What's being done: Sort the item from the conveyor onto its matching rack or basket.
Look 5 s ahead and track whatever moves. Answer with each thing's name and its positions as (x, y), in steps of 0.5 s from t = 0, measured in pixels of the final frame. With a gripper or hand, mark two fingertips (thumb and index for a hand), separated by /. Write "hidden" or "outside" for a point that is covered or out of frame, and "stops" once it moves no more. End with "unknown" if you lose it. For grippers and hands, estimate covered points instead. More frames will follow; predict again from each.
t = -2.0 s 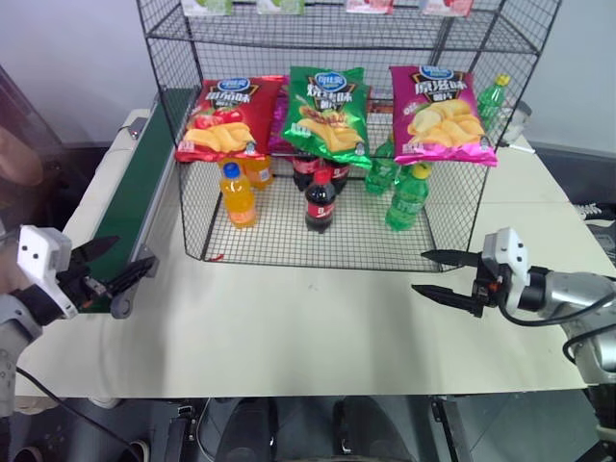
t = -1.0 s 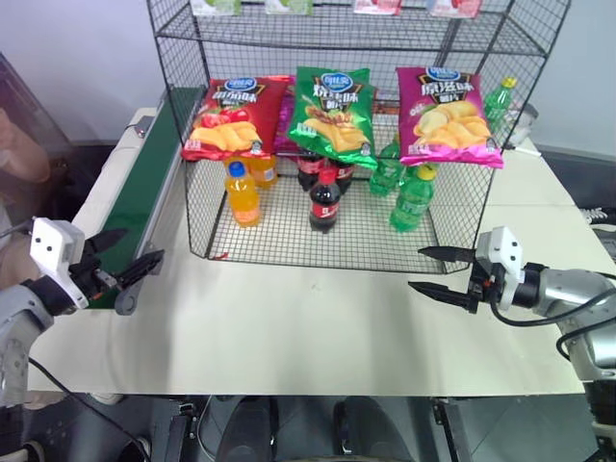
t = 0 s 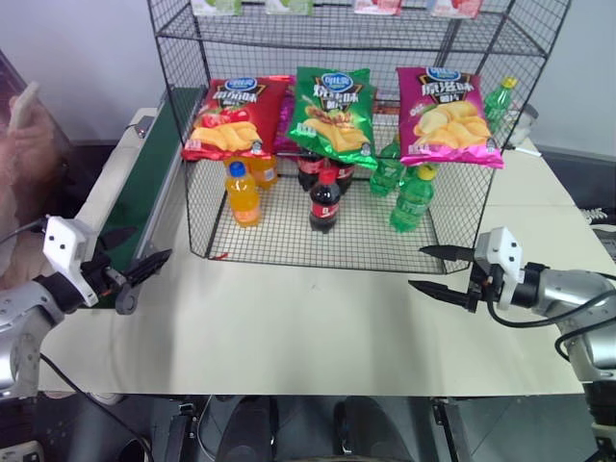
green chip bag: (334, 116) (334, 116) (258, 125) (89, 102) (130, 69) (172, 95) (170, 114) (161, 129) (150, 148) (141, 168) (129, 190)
left gripper: (138, 227)/(173, 249) (138, 235)/(172, 256) (138, 234)/(172, 255) (138, 232)/(173, 254) (135, 232)/(170, 253) (123, 232)/(161, 245) (126, 238)/(162, 249) (125, 238)/(160, 245) (113, 240)/(147, 248) (71, 247)/(114, 280) (43, 253)/(76, 292)
right gripper: (419, 249)/(408, 281) (420, 248)/(408, 280) (420, 248)/(408, 280) (417, 250)/(406, 282) (413, 249)/(404, 281) (413, 249)/(403, 281) (412, 250)/(403, 282) (409, 251)/(401, 283) (389, 255)/(382, 292) (342, 263)/(337, 311) (317, 262)/(314, 314)
hand on the right: (23, 130)/(33, 117) (321, 80)/(325, 58) (254, 94)/(269, 91) (65, 50)/(76, 67) (100, 18)/(111, 24) (169, 90)/(179, 97) (127, 119)/(135, 122) (48, 127)/(56, 123) outside outside (39, 252)/(46, 265)
hand on the left: (13, 100)/(37, 100) (40, 95)/(73, 100) (36, 88)/(68, 90) outside (36, 52)/(64, 38) (29, 44)/(57, 29) (27, 45)/(55, 32) (18, 68)/(42, 52) (2, 94)/(17, 72) (2, 99)/(6, 79) (2, 97)/(7, 80)

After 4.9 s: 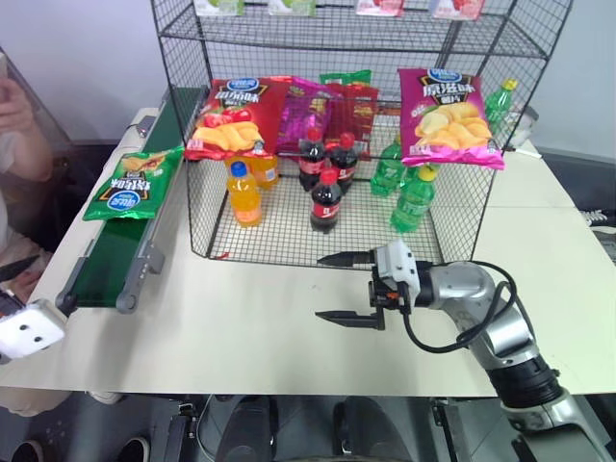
green chip bag: (132, 185) (118, 213) (109, 240) (106, 249) (104, 227) (156, 276) (268, 255) (290, 255) (316, 177) (325, 115) (336, 101)
left gripper: (40, 254)/(79, 294) (53, 248)/(66, 288) (73, 241)/(80, 284) (92, 254)/(102, 269) (82, 245)/(96, 260) (140, 265)/(151, 265) (243, 246)/(255, 247) (257, 243)/(270, 243) (230, 227)/(244, 236) (200, 205)/(218, 223) (199, 206)/(223, 226)
right gripper: (317, 261)/(314, 314) (318, 265)/(316, 317) (320, 265)/(317, 316) (321, 262)/(318, 313) (321, 259)/(317, 309) (325, 256)/(325, 301) (332, 256)/(326, 287) (324, 258)/(317, 270) (358, 191)/(351, 201) (364, 117)/(358, 130) (358, 106)/(354, 119)

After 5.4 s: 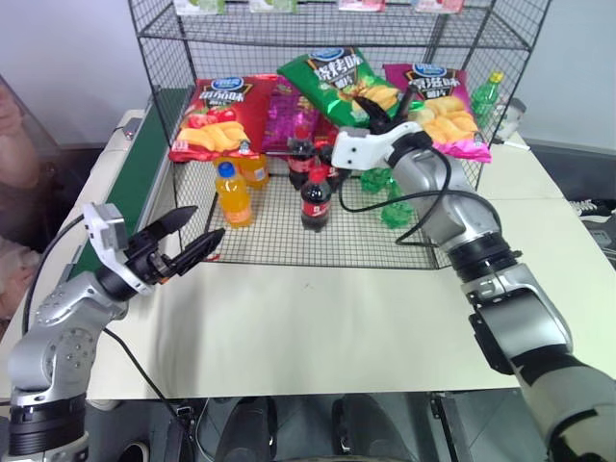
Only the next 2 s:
green chip bag: (345, 89) (348, 103) (339, 106) (327, 99) (317, 109)
right gripper: (354, 97)/(350, 110) (362, 110)/(357, 121) (358, 102)/(349, 114) (322, 91)/(317, 104) (313, 82)/(293, 116)

